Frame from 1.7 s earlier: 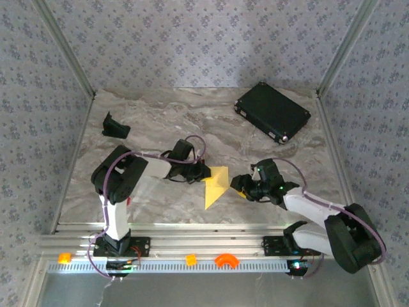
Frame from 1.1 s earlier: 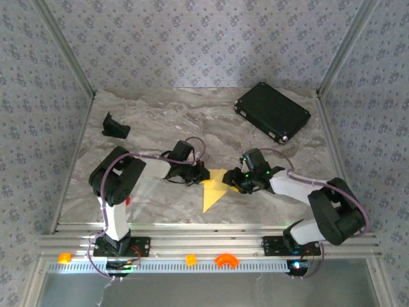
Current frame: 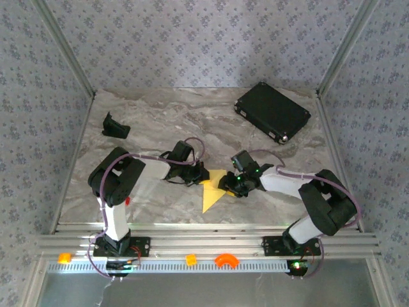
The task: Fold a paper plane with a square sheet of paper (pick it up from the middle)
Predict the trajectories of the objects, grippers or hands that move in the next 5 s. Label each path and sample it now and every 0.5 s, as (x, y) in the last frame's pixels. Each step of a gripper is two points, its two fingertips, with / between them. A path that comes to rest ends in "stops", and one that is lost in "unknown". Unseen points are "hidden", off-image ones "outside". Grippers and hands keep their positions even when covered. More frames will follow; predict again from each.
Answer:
yellow folded paper: (214, 186) (213, 186) (213, 186) (213, 187) (214, 187) (217, 188) (217, 188) (217, 188) (221, 184) (223, 183) (224, 182)
robot's left gripper: (210, 180)/(210, 180) (210, 180)/(210, 180) (210, 180)/(210, 180) (210, 180)/(210, 180) (212, 178)/(212, 178) (213, 185)/(214, 185) (212, 187)/(213, 186) (213, 186)/(213, 186) (212, 183)/(215, 183) (209, 197)/(218, 203) (212, 194)/(220, 202)
robot's right gripper: (220, 189)/(227, 192) (216, 184)/(223, 188) (215, 174)/(221, 179) (216, 177)/(219, 180) (222, 184)/(222, 184) (225, 186)/(225, 186) (224, 185)/(226, 187) (225, 186)/(225, 186) (228, 182)/(229, 183) stops

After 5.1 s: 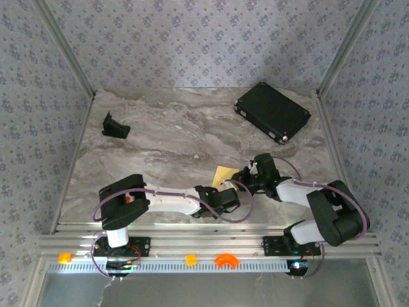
robot's right gripper: (230, 181)/(230, 181) (230, 181)/(230, 181) (230, 181)/(230, 181) (236, 180)/(238, 183) (243, 181)/(247, 184) (235, 177)/(241, 184) (231, 180)/(235, 185) (229, 179)/(234, 185) (229, 179)/(232, 184) (230, 181)/(230, 181) (230, 181)/(230, 181)

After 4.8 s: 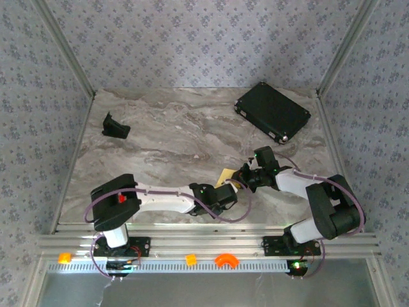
robot's left gripper: (215, 198)/(218, 202) (213, 198)/(218, 204) (213, 200)/(215, 202) (213, 200)/(213, 200) (213, 201)/(214, 201) (213, 201)/(214, 201) (218, 199)/(219, 200) (221, 199)/(221, 199) stops
robot's right gripper: (230, 181)/(230, 181) (230, 180)/(230, 180) (230, 180)/(230, 180) (230, 180)/(230, 180) (232, 180)/(235, 184) (242, 178)/(246, 183) (245, 184)/(249, 187) (241, 184)/(243, 186) (232, 184)/(232, 184) (228, 181)/(228, 181) (230, 180)/(230, 180)

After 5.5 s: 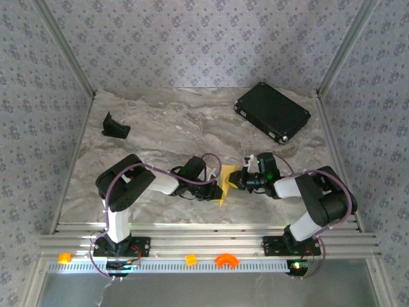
robot's left gripper: (223, 198)/(223, 197) (223, 197)/(223, 197) (222, 197)/(223, 197) (222, 197)/(222, 196) (217, 195)/(221, 194) (220, 197)/(221, 196) (219, 200)/(220, 200) (217, 202)/(219, 202) (228, 189)/(228, 189) (228, 190)/(229, 190) (223, 194)/(223, 194)

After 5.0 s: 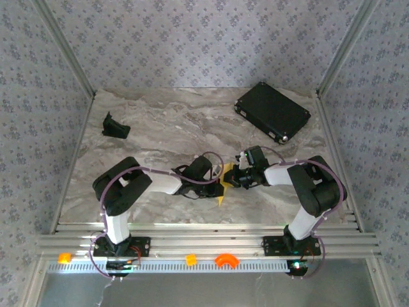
robot's left gripper: (223, 194)/(223, 194) (224, 194)/(224, 194) (228, 196)/(228, 196) (223, 201)/(223, 201) (216, 210)/(217, 210) (223, 188)/(223, 188) (223, 188)/(223, 188) (220, 191)/(220, 191) (216, 194)/(217, 194) stops

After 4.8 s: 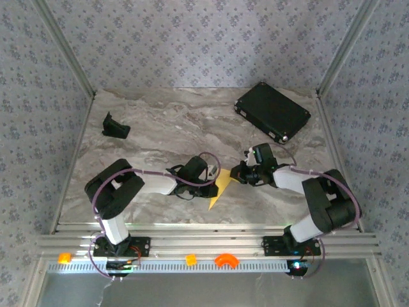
robot's left gripper: (216, 194)/(216, 194) (217, 194)/(217, 194) (217, 194)/(217, 194) (217, 194)/(217, 194) (217, 194)/(217, 194) (217, 194)/(217, 194) (215, 195)/(215, 195) (222, 189)/(223, 189) (220, 196)/(220, 196) (209, 203)/(209, 203) (221, 200)/(221, 200)
robot's right gripper: (229, 176)/(229, 176) (225, 182)/(225, 183) (235, 174)/(235, 174) (230, 169)/(230, 169) (235, 170)/(235, 171) (229, 167)/(230, 168) (225, 181)/(226, 181) stops

